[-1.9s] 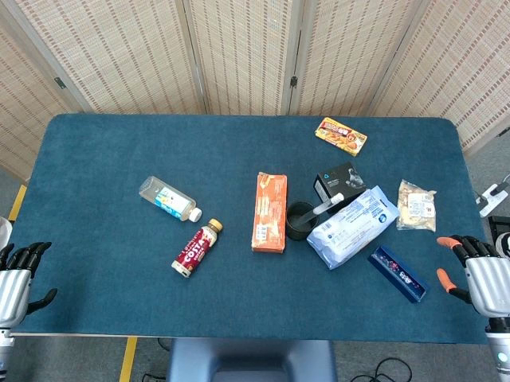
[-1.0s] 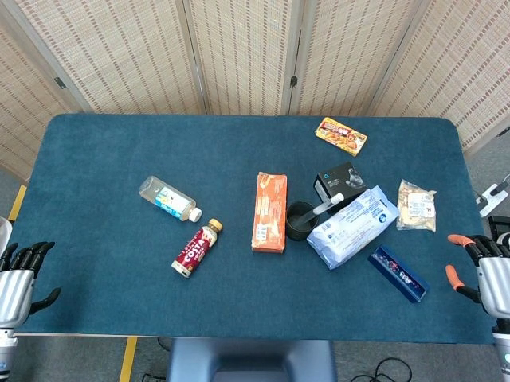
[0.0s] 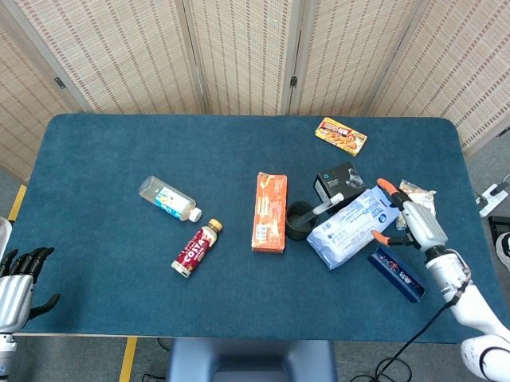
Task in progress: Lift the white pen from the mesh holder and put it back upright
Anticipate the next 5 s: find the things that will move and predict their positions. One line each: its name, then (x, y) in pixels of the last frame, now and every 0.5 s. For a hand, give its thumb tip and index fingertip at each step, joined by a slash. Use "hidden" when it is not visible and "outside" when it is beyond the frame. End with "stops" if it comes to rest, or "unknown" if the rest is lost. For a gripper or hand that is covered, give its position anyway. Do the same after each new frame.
translucent white pen: (318, 210) (316, 210) (304, 214) (288, 222) (295, 235) (295, 233) (295, 233) (295, 233) (295, 233) (295, 231) (303, 217)
black mesh pen holder: (301, 220) (300, 221) (295, 224) stops
right robot hand: (373, 232)/(379, 181) (335, 224)/(340, 176) (303, 226)/(304, 176) (277, 244)/(272, 192) (281, 249)/(272, 192) (316, 240)/(300, 211) (320, 244)/(305, 223) (304, 242)/(291, 226) (300, 241)/(289, 228) (300, 237)/(291, 226) (306, 223)/(300, 211)

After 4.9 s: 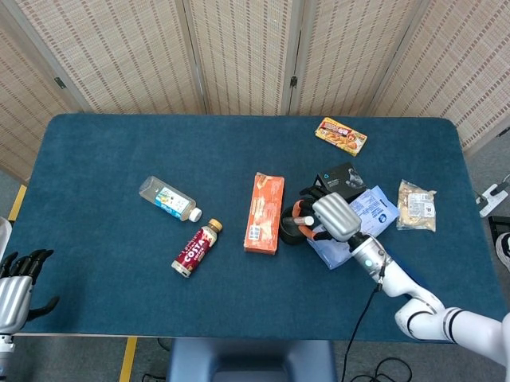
translucent white pen: (298, 220) (321, 203) (328, 206) (334, 210) (342, 210) (349, 207) (345, 209) (346, 206) (329, 212) (315, 213) (309, 216)
left robot hand: (57, 298)/(53, 251) (64, 296)/(61, 249) (64, 297)/(61, 250) (65, 298)/(63, 251) (66, 297)/(63, 250) (62, 290)/(57, 244) (58, 283)/(50, 237) stops
right robot hand: (300, 227)/(295, 215) (327, 208)/(323, 197) (331, 211)/(328, 200) (336, 214)/(332, 203) (343, 215)/(339, 204) (351, 213)/(347, 201) (348, 214)/(344, 202) (347, 212)/(344, 200) (331, 217)/(327, 205) (317, 217)/(313, 206) (310, 219)/(307, 209)

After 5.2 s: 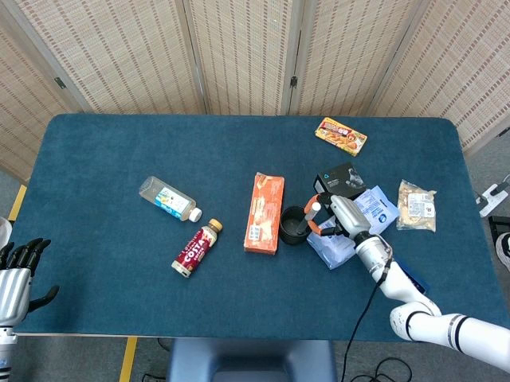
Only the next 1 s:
translucent white pen: (308, 218) (306, 208) (307, 207)
right robot hand: (309, 221)/(306, 211) (347, 213)/(347, 171) (399, 242)/(401, 194)

